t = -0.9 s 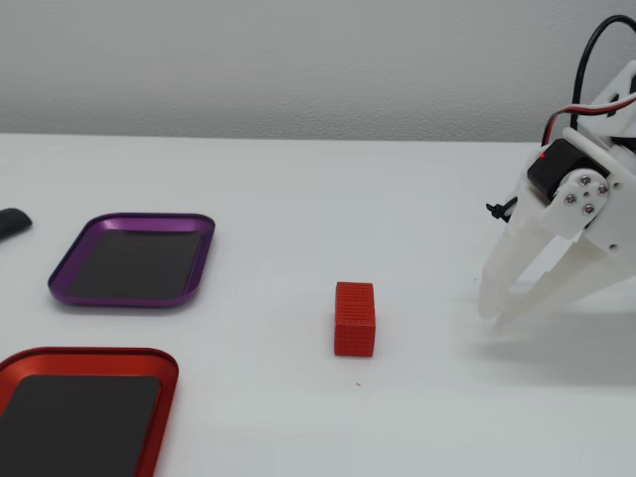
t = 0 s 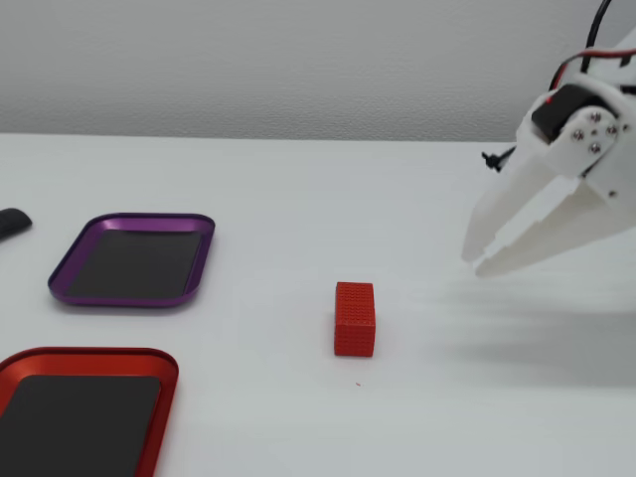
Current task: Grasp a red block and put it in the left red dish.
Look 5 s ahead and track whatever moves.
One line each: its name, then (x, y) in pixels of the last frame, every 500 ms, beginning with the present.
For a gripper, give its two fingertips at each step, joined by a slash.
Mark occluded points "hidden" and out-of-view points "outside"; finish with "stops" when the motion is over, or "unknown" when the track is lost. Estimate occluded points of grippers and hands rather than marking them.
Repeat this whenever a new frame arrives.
red block: (355, 319) (355, 319) (355, 319) (354, 318) (349, 301) (333, 236) (304, 259) (170, 369) (67, 442) (55, 453) (43, 455)
white robot gripper: (468, 259)/(478, 274) (393, 255)/(461, 279) (332, 286)/(429, 312) (304, 308)/(390, 335) (319, 293)/(371, 309) (298, 225)/(358, 244) (258, 233)/(331, 269) (119, 348)/(197, 379) (22, 425)/(95, 446) (38, 421)/(117, 448) (122, 137)/(246, 208)

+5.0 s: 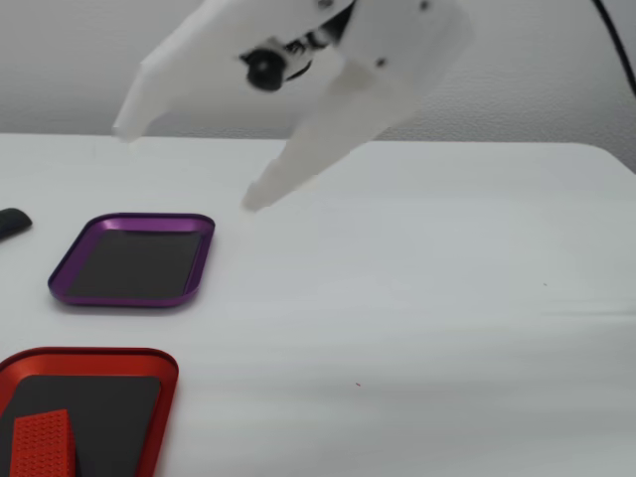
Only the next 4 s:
white robot gripper: (122, 137)/(246, 208) outside (421, 202)/(486, 265) (430, 265)/(499, 315) (478, 306)/(502, 325) (490, 313)/(502, 325) stops

